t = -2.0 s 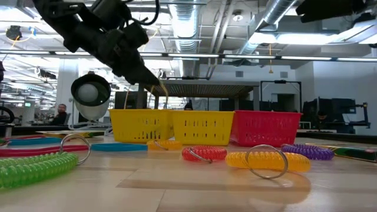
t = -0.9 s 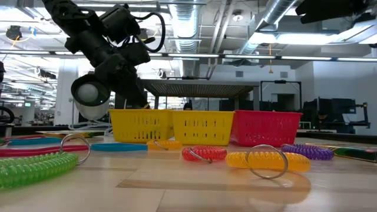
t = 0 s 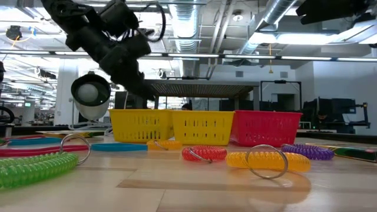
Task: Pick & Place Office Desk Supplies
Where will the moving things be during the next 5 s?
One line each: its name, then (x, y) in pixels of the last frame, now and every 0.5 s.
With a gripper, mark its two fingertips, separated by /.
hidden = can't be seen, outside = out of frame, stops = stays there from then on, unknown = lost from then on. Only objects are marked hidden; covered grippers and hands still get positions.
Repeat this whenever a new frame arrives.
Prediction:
purple coil keychain: (307, 152) (307, 152) (307, 152) (307, 152) (307, 152) (307, 152) (309, 152) (312, 153) (312, 152) (312, 151) (322, 120)
robot's left gripper: (155, 99)/(153, 97) (155, 39)/(149, 29) (143, 14)/outside outside outside (117, 13)/outside (118, 11)/outside stops
robot's right gripper: (298, 12)/(302, 21) outside outside outside (312, 102)/(292, 115) (316, 135)/(301, 136) (315, 149)/(302, 146) (318, 165)/(306, 159) (318, 165)/(310, 161) (313, 162)/(313, 162) (306, 126)/(306, 126)

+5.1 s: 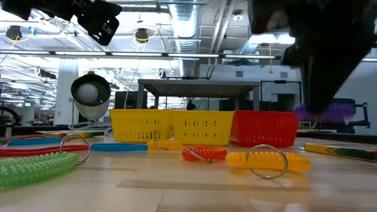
purple coil keychain: (324, 112) (293, 6) hidden hidden (296, 3) (280, 26) (262, 68) (253, 95) (251, 111) hidden hidden
robot's left gripper: (119, 10)/outside (119, 6)/outside outside outside outside (105, 7)/outside (104, 7)/outside (105, 8)/outside (105, 9)/outside (105, 11)/outside (104, 13)/outside
robot's right gripper: (306, 112)/(306, 112) outside outside outside outside (278, 7)/(278, 7) (255, 65)/(255, 65) (247, 91)/(247, 91) (246, 110)/(246, 110) (249, 116)/(249, 117) (251, 117)/(251, 118)

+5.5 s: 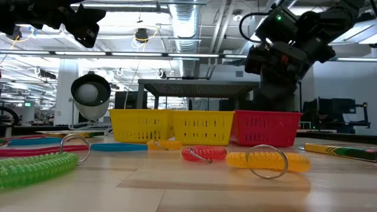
robot's left gripper: (104, 13)/outside (105, 13)/outside (105, 12)/outside (113, 3)/outside (125, 15)/outside (145, 13)/outside (147, 14)/outside (146, 12)/outside (145, 9)/outside stops
robot's right gripper: (248, 110)/(246, 117) (235, 53)/(230, 65) outside/(291, 20) outside outside outside outside outside outside outside outside

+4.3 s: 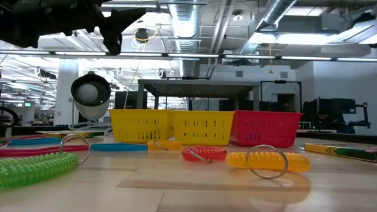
robot's left gripper: (145, 9)/outside (145, 9)/outside (144, 7)/outside (143, 6)/outside (143, 6)/outside (143, 6)/outside (143, 6)/outside (143, 6)/outside (141, 4)/outside (153, 1)/outside (166, 7)/outside
robot's right gripper: outside outside outside outside outside outside outside outside outside outside (257, 9)/(257, 9)

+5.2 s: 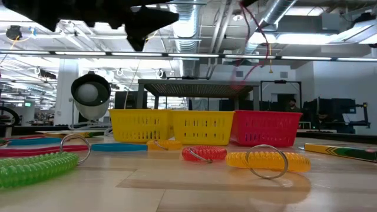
red rubber band: (250, 45) (223, 41) (222, 33) (215, 34) (206, 27) (196, 19) (193, 26) (198, 33) (203, 40) (176, 41) (127, 39)
robot's left gripper: (178, 15)/outside (199, 11)/outside (202, 6)/outside (202, 10)/outside (203, 11)/outside (205, 3)/outside outside outside outside (173, 5)/(173, 5) (131, 4)/(131, 4)
robot's right gripper: (242, 6)/(242, 6) outside outside outside outside outside outside outside outside outside outside

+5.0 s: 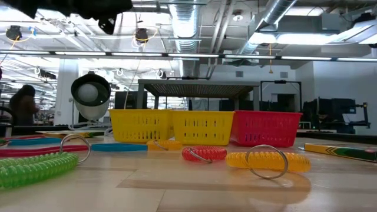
red rubber band: (127, 39) (133, 64) (151, 81) (151, 91) (151, 101) hidden hidden hidden hidden hidden hidden
robot's left gripper: (131, 4)/(131, 4) (135, 24)/(135, 24) (154, 47)/(154, 47) (151, 61)/(151, 61) (153, 81)/(153, 81) (162, 105)/(162, 104) (154, 114)/(154, 114) (155, 115)/(155, 115) (155, 124)/(155, 124) (158, 127)/(157, 126) (160, 126)/(160, 125)

